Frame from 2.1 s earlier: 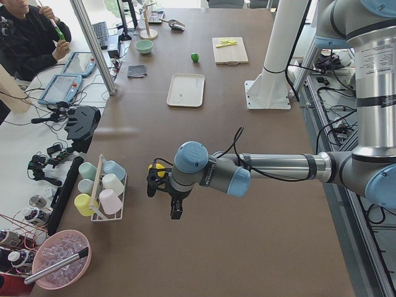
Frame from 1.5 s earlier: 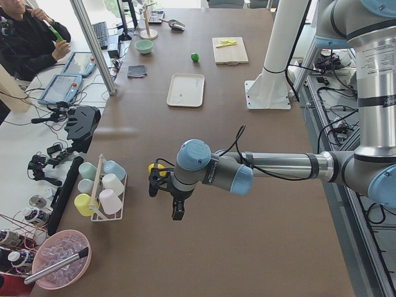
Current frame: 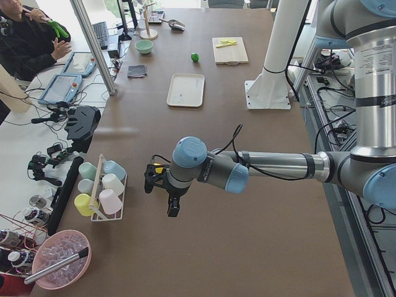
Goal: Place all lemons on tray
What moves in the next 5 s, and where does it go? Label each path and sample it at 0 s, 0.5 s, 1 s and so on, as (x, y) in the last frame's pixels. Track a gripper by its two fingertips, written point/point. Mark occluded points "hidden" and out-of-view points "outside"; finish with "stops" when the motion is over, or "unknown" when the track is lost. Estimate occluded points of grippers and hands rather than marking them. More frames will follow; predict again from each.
yellow lemon: (157, 171) (157, 171) (157, 171) (157, 171) (157, 171) (157, 171) (157, 171) (157, 171) (157, 171) (155, 161) (153, 144)
left gripper: (172, 216)/(173, 210) (168, 205)/(170, 199) (164, 193)/(166, 188) (159, 187)/(161, 180) (153, 182)/(156, 174) (150, 178)/(152, 169) (152, 178)/(155, 168) (154, 178)/(156, 169) (154, 178)/(157, 170) (153, 169)/(155, 160) (151, 153)/(153, 144)
right gripper: outside outside outside outside outside outside (193, 17)/(193, 14) (194, 24)/(194, 21) (195, 30)/(195, 27) (197, 33)/(197, 30) (197, 37)/(197, 34)

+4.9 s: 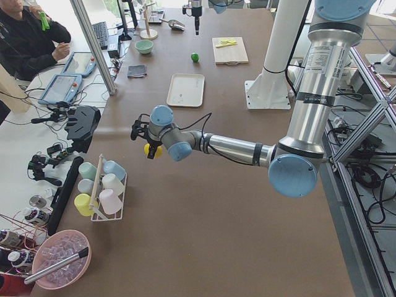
yellow lemon: (153, 150) (153, 131) (154, 112) (158, 99) (166, 93) (171, 90) (175, 87) (180, 84) (183, 88) (185, 90) (185, 92)
left gripper: (150, 158)/(152, 150) (152, 138)/(154, 130) (154, 118)/(156, 111) (159, 105)/(161, 99) (168, 99)/(169, 93) (173, 96)/(173, 90) (177, 93)/(177, 87) (181, 90)/(181, 84) (184, 93)/(184, 87) (185, 94)/(185, 89) (181, 93)/(182, 88)
right gripper: (197, 35)/(197, 32) (196, 43)/(196, 40) (195, 51)/(195, 48) (195, 57)/(195, 53) (196, 59)/(196, 55) (194, 59)/(194, 55) (192, 58)/(192, 54) (191, 57)/(191, 54) (189, 63)/(189, 59) (188, 68)/(188, 64) (188, 71)/(188, 67)

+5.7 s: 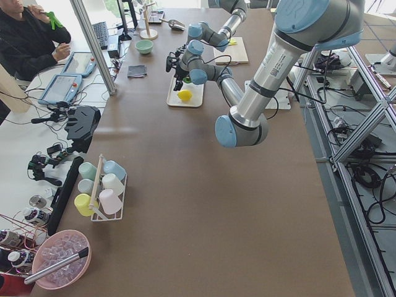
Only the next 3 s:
left gripper: (176, 91)/(177, 86) (171, 106)/(173, 101) (167, 121)/(169, 116) (163, 141)/(165, 136) (162, 175)/(164, 170) (164, 194)/(166, 188) (165, 212)/(167, 207)
right gripper: (189, 76)/(189, 72) (185, 60)/(185, 56) (181, 44)/(181, 41) (180, 29)/(180, 26) (186, 17)/(187, 15) outside outside

